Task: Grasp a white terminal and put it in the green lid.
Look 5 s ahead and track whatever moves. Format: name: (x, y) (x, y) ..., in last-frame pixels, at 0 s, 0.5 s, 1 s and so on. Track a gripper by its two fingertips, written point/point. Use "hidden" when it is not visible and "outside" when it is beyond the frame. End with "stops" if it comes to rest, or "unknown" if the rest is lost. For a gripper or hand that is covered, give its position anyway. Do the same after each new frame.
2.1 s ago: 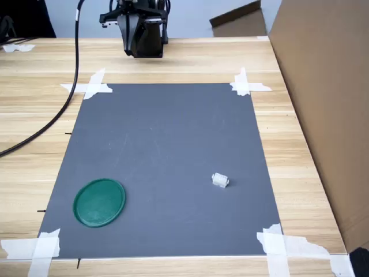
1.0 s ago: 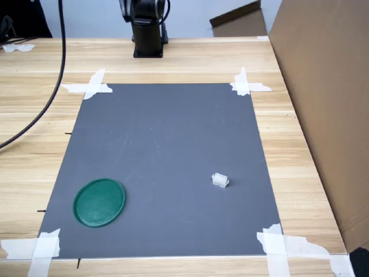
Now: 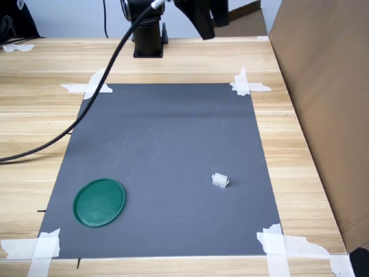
white terminal: (220, 180) (220, 180) (220, 180) hidden hidden hidden (214, 162) (157, 153) (109, 123) (95, 124) (93, 149)
gripper: (221, 23)/(204, 38) (241, 72)/(223, 95) (225, 128)/(212, 154) (233, 154)/(224, 180) (231, 166)/(222, 192) (227, 175)/(220, 188) (228, 170)/(225, 175) (155, 149)/(148, 154) (98, 128)/(89, 132) (112, 114)/(105, 117) (90, 164)/(82, 167)

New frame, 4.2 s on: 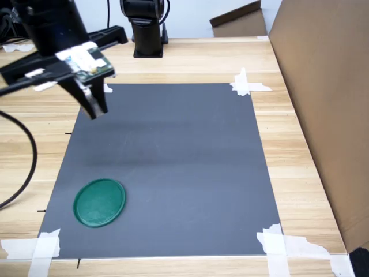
white terminal: (96, 110) (94, 134) (92, 159) (91, 178) hidden (86, 258) stops
small black screw: (78, 263) (78, 263) (78, 263) (78, 263) (78, 263) (74, 265) (65, 272) hidden hidden hidden hidden
gripper: (98, 111)/(90, 115) (99, 144)/(92, 147) (89, 170)/(81, 173) (93, 178)/(86, 182) (103, 179)/(79, 191) (102, 176)/(65, 192) (97, 187)/(57, 200) (101, 188)/(62, 201) (94, 201)/(53, 213) (97, 217)/(60, 227) (94, 242)/(57, 251)

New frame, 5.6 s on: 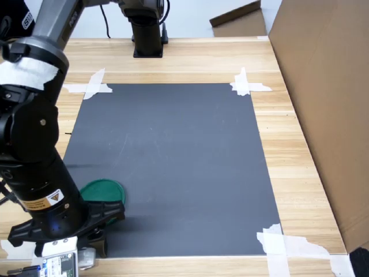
white terminal: (86, 258) (85, 236) (84, 214) (82, 192) (90, 184) (94, 188) hidden hidden (102, 188) stops
gripper: (106, 249)/(73, 258) (95, 255)/(76, 260) (85, 242)/(62, 247) (92, 185)/(70, 193) (106, 167)/(87, 174) (97, 186)/(77, 193) (109, 185)/(93, 192) (114, 178)/(80, 191) (93, 153)/(51, 161) (94, 105)/(94, 105) (112, 78)/(111, 78)

